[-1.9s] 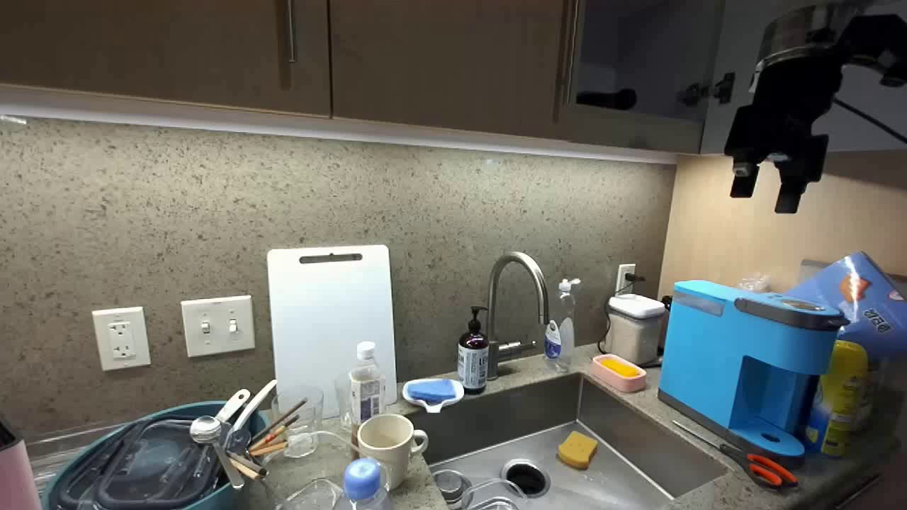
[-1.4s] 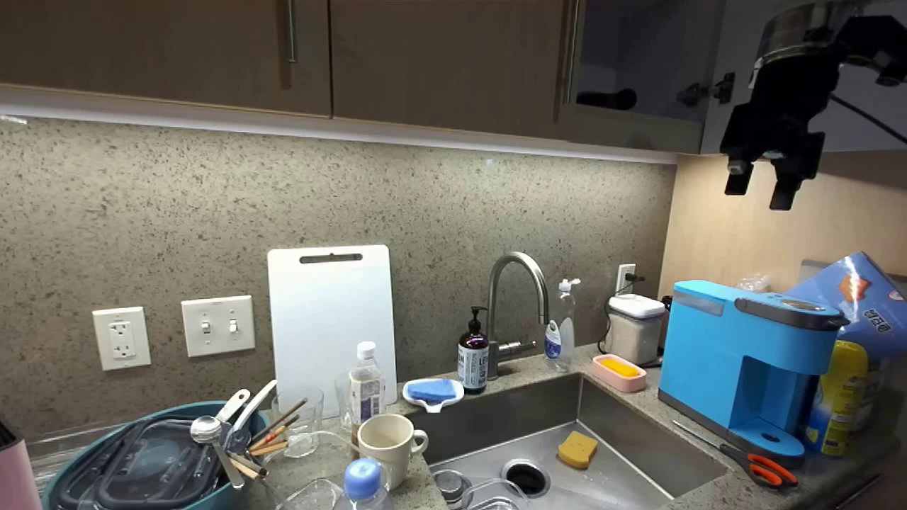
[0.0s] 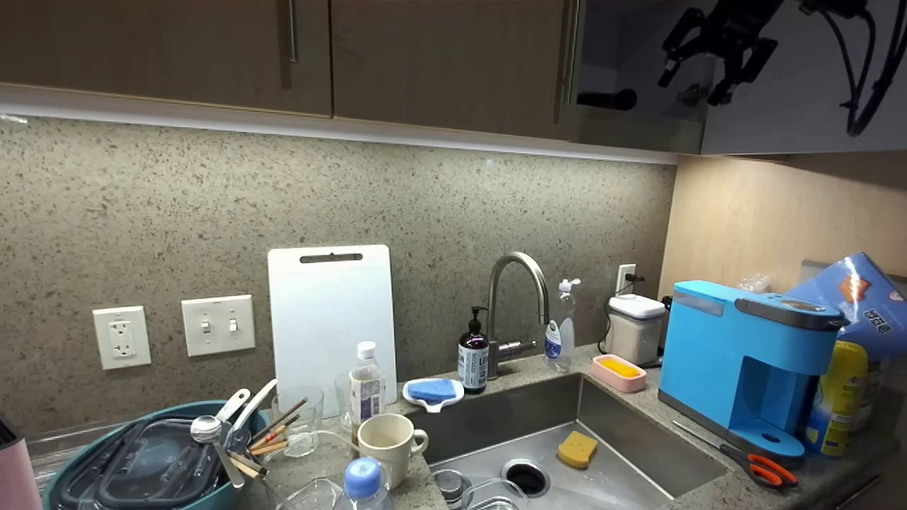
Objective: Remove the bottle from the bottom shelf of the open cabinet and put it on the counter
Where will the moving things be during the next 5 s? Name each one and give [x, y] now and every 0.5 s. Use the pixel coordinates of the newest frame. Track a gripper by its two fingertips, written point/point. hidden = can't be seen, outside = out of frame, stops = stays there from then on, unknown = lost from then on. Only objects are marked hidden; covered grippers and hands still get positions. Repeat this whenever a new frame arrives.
gripper: [708, 104]/[662, 87] [685, 93]/[641, 77] [671, 104]/[627, 89] [689, 88]/[648, 70] [692, 88]/[650, 71] [686, 100]/[646, 83] [668, 111]/[628, 95] [641, 120]/[602, 103] [643, 119]/[603, 102] [651, 96]/[612, 78] [646, 104]/[608, 86]

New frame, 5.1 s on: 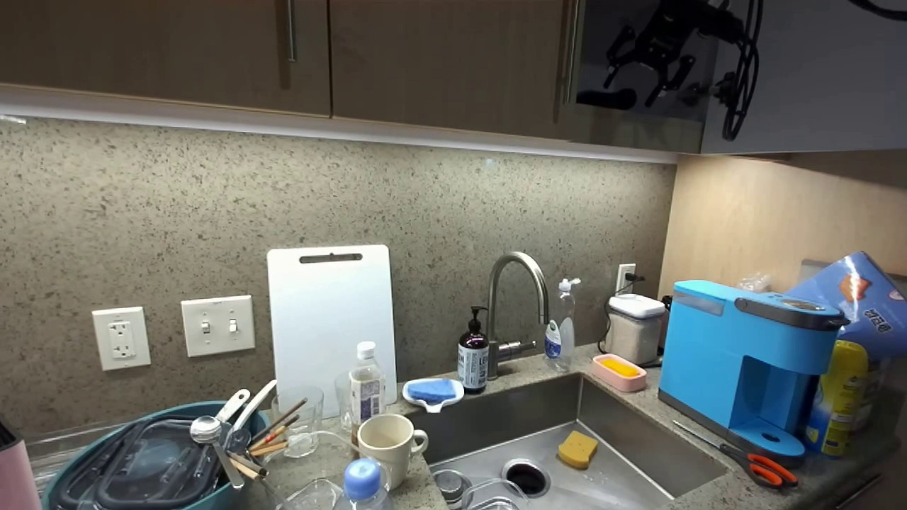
Pure Leaf tea bottle: [581, 98] [581, 98] [581, 98] [583, 96] [585, 95] [588, 92] [585, 91] [580, 89] [580, 89] [584, 79] [588, 64]
gripper: [646, 106]/[607, 88] [640, 112]/[605, 96] [626, 112]/[608, 104] [625, 112]/[607, 104] [634, 103]/[615, 94] [644, 92]/[624, 84] [638, 94]/[619, 86] [628, 90]/[609, 81] [627, 93]/[609, 85] [638, 77]/[621, 68] [637, 35]/[622, 23]

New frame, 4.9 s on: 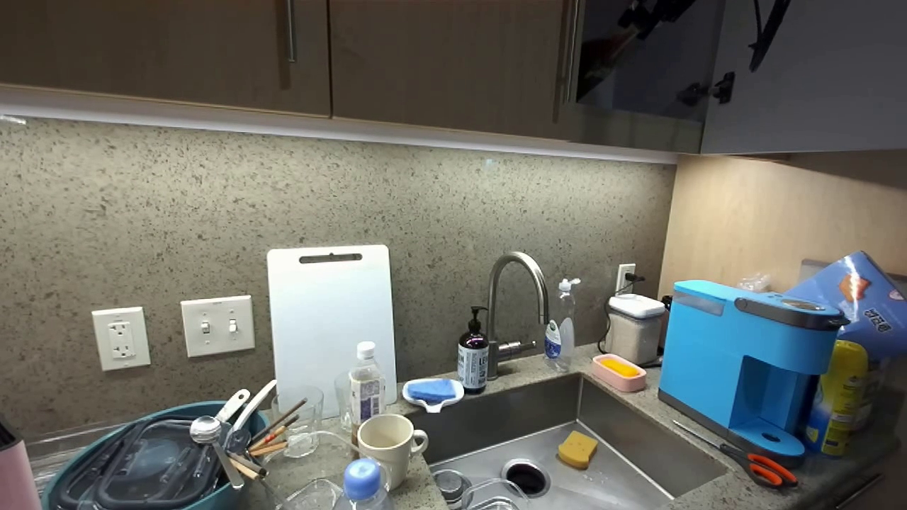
Pure Leaf tea bottle: [588, 64] [587, 62] [587, 62] [599, 55] [612, 52] [633, 65] [635, 79] [630, 87] [650, 100] [660, 109] [662, 121]
gripper: [639, 39]/[624, 28] [636, 37]/[621, 25] [636, 35]/[622, 23] [647, 10]/outside outside [647, 14]/[633, 1] [646, 25]/[632, 11] [647, 30]/[633, 16] [656, 52]/[644, 40] [672, 57]/[660, 46] [667, 68]/[656, 58]

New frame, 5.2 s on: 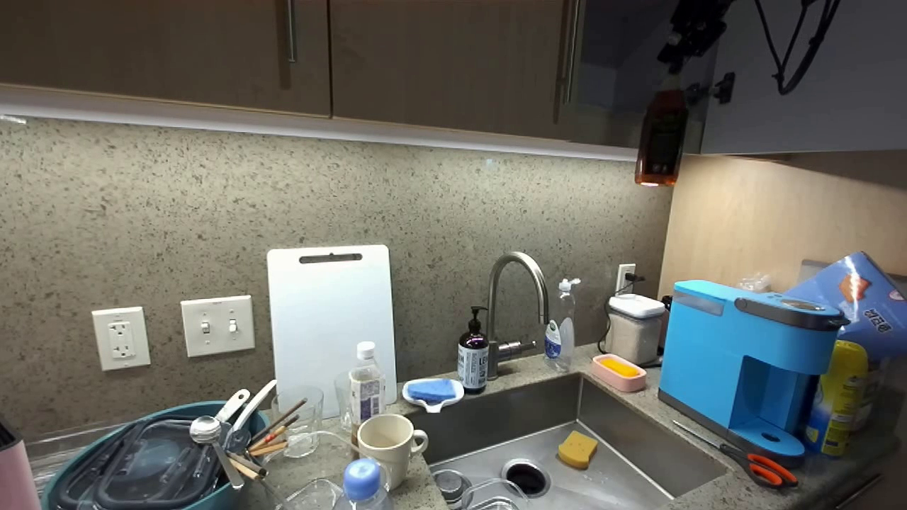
Pure Leaf tea bottle: [663, 129] [669, 143] [677, 154] [727, 166] [731, 182] [753, 228] [775, 278] [772, 300] [766, 340] [764, 387] [765, 408]
gripper: [671, 74]/[664, 63] [672, 82]/[668, 70] [676, 90]/[673, 79] [729, 98]/[739, 86] [729, 110]/[740, 98] [751, 159]/[763, 149] [778, 208]/[792, 201] [772, 227]/[784, 221] [758, 269]/[768, 265] [769, 323]/[777, 323] [768, 330]/[776, 331]

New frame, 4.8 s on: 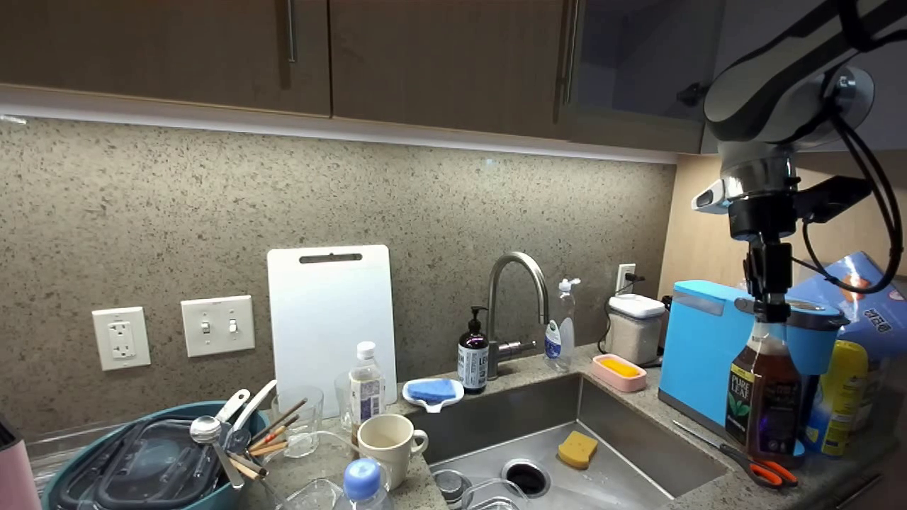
Pure Leaf tea bottle: [764, 394] [767, 430] [763, 449] [760, 468] [734, 463] [733, 469] stops
gripper: [768, 323]/[776, 323] [769, 356]/[778, 358] [775, 389]/[785, 395] [766, 398]/[775, 404] [743, 398]/[750, 407] [741, 401]/[748, 410] stops

